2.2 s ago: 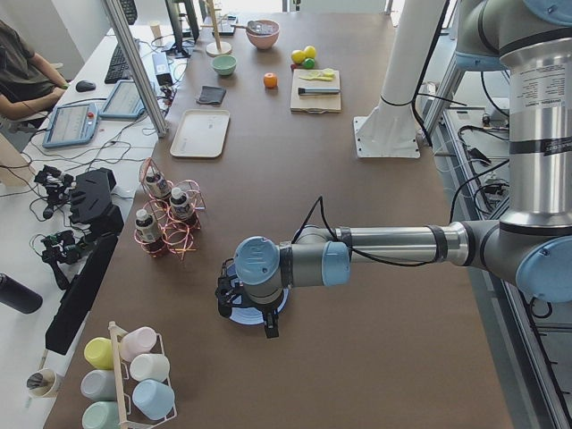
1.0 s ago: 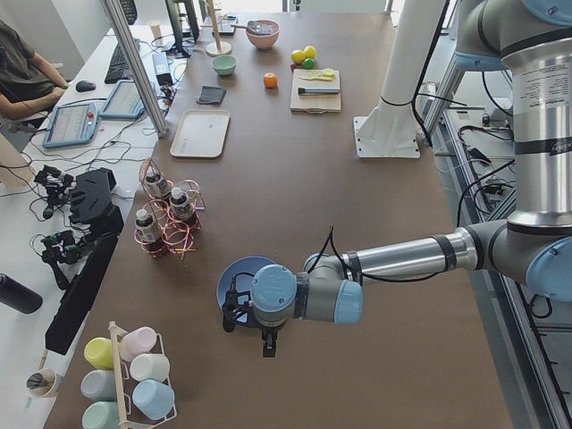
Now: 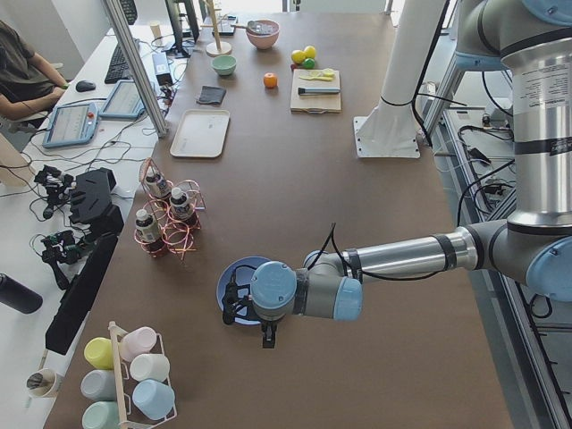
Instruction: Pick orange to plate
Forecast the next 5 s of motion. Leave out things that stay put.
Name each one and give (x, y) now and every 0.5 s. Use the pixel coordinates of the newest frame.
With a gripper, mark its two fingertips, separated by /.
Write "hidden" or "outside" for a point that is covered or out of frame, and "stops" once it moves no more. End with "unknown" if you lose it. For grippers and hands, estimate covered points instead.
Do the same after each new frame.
blue plate: (252, 290) (252, 290) (252, 290) (252, 290) (252, 290) (252, 290) (252, 290) (252, 290) (252, 286) (255, 248) (258, 209)
robot's left gripper: (268, 337)/(270, 302) (267, 330)/(270, 296) (274, 329)/(277, 295) (274, 319)/(277, 285) (268, 312)/(272, 280) (230, 320)/(238, 290) (230, 326)/(240, 298) (234, 328)/(243, 303) (236, 327)/(244, 305) (240, 311)/(242, 308) (237, 264)/(238, 263)
robot's right gripper: (298, 14)/(296, 7) (298, 14)/(296, 7) (298, 15)/(295, 9) (297, 25)/(292, 21) (288, 39)/(284, 34) (284, 44)/(281, 39) (282, 49)/(280, 44) (282, 55)/(279, 49) stops

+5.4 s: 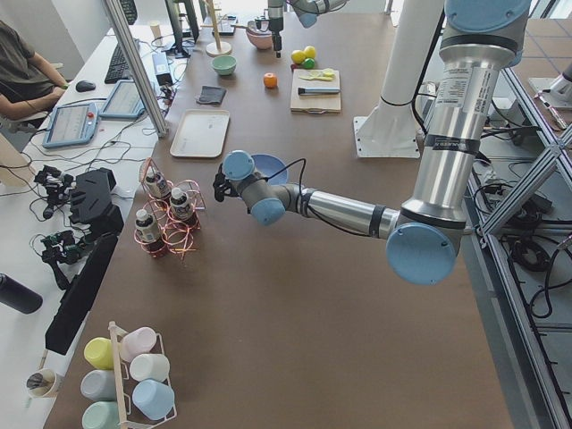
blue plate: (260, 175) (271, 160) (282, 145) (290, 134) stops
orange: (270, 80) (270, 80) (270, 80) (270, 80) (270, 80) (271, 88) (273, 97) (276, 106) (285, 118) (292, 127) (293, 129)
robot's left gripper: (256, 204)/(256, 203) (276, 169)/(276, 168) (289, 156)/(289, 155) (292, 153)/(292, 153) (292, 154)/(292, 153) (291, 157)/(291, 148) (287, 165)/(286, 147) (271, 188)/(272, 167) (266, 199)/(266, 178) stops
robot's right gripper: (279, 60)/(276, 53) (271, 70)/(268, 62) (268, 78)/(265, 69) (269, 83)/(266, 74) (270, 85)/(267, 76) (270, 85)/(267, 78) (266, 90)/(265, 83) (277, 114)/(278, 107) (289, 128)/(290, 120) (290, 133)/(290, 124) (292, 135)/(292, 126)

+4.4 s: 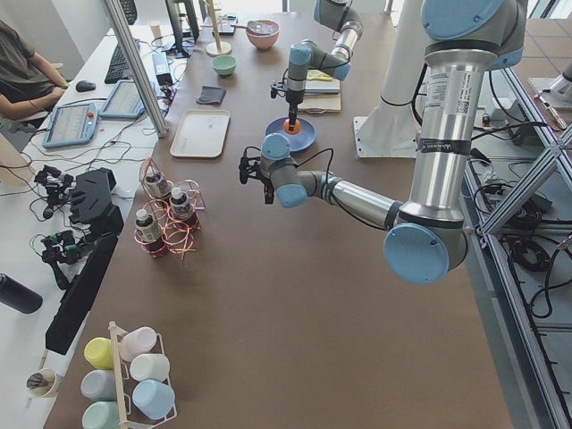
robot's left gripper: (268, 201)/(268, 180) (268, 201)/(269, 180) (268, 201)/(269, 179) (267, 200)/(267, 178) (253, 203)/(255, 179) (239, 237)/(246, 210) (237, 271)/(245, 241) (243, 286)/(249, 254) (246, 294)/(254, 262) (246, 302)/(254, 270) (251, 315)/(258, 282)
robot's right gripper: (290, 132)/(290, 123) (291, 135)/(292, 126) (292, 136)/(292, 127) (291, 134)/(292, 123) (275, 99)/(276, 90) (272, 54)/(269, 46) (282, 20)/(278, 14) (286, 13)/(281, 6) stops

